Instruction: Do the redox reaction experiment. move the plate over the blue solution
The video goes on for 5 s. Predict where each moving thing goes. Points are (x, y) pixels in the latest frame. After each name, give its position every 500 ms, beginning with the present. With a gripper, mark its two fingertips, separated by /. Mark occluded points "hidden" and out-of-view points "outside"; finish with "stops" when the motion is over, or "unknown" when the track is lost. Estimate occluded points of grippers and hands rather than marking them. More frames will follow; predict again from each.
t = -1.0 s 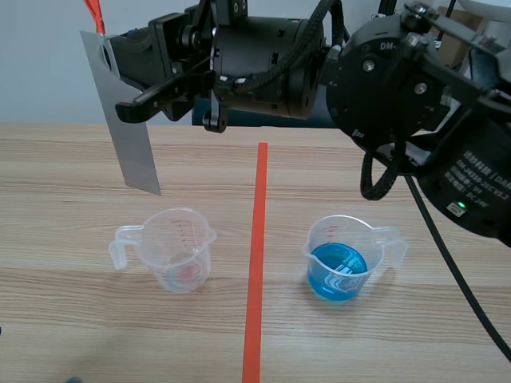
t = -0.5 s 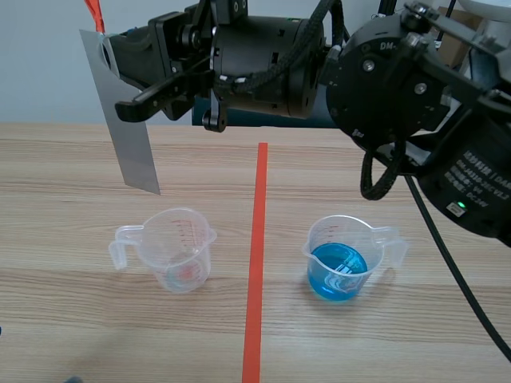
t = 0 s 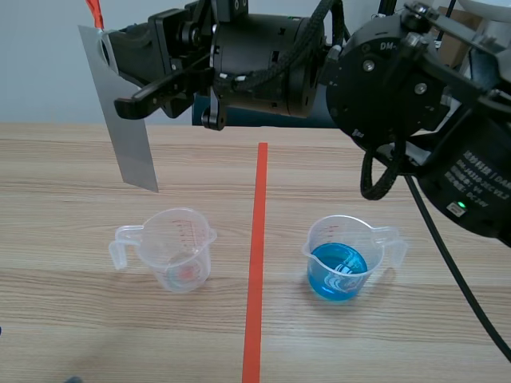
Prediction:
gray metal plate with red tassel: (121, 109) (117, 105) (160, 81) (228, 88) (298, 97) (343, 126) (364, 148) (382, 132) (370, 123) (368, 127) (368, 131)
robot's left gripper: outside outside/(62, 381) outside outside outside outside outside (10, 119)/(10, 119) outside (63, 148)/(63, 148) (132, 131)/(132, 131)
robot's right gripper: (117, 43)/(118, 42) (115, 34)/(116, 34) (158, 11)/(159, 11) (245, 20)/(246, 20) (327, 15)/(327, 14) (363, 67)/(364, 67) (388, 95)/(388, 95) (408, 73)/(408, 73) (396, 64)/(397, 64) (396, 66)/(396, 65) (395, 73)/(395, 72)

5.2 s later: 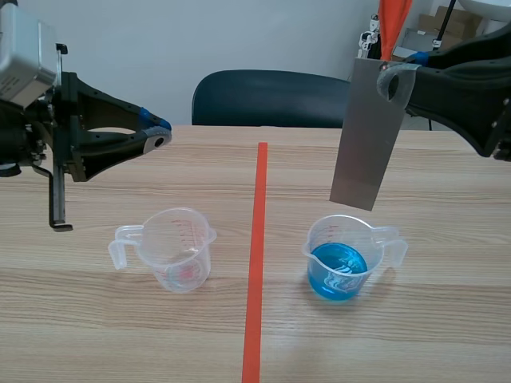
robot's left gripper: (165, 135)/(165, 135) (221, 147)/(221, 147) (241, 166)/(241, 166) (241, 172)/(241, 172) (257, 170)/(257, 170) (258, 177)/(258, 177) (263, 188)/(263, 188) stops

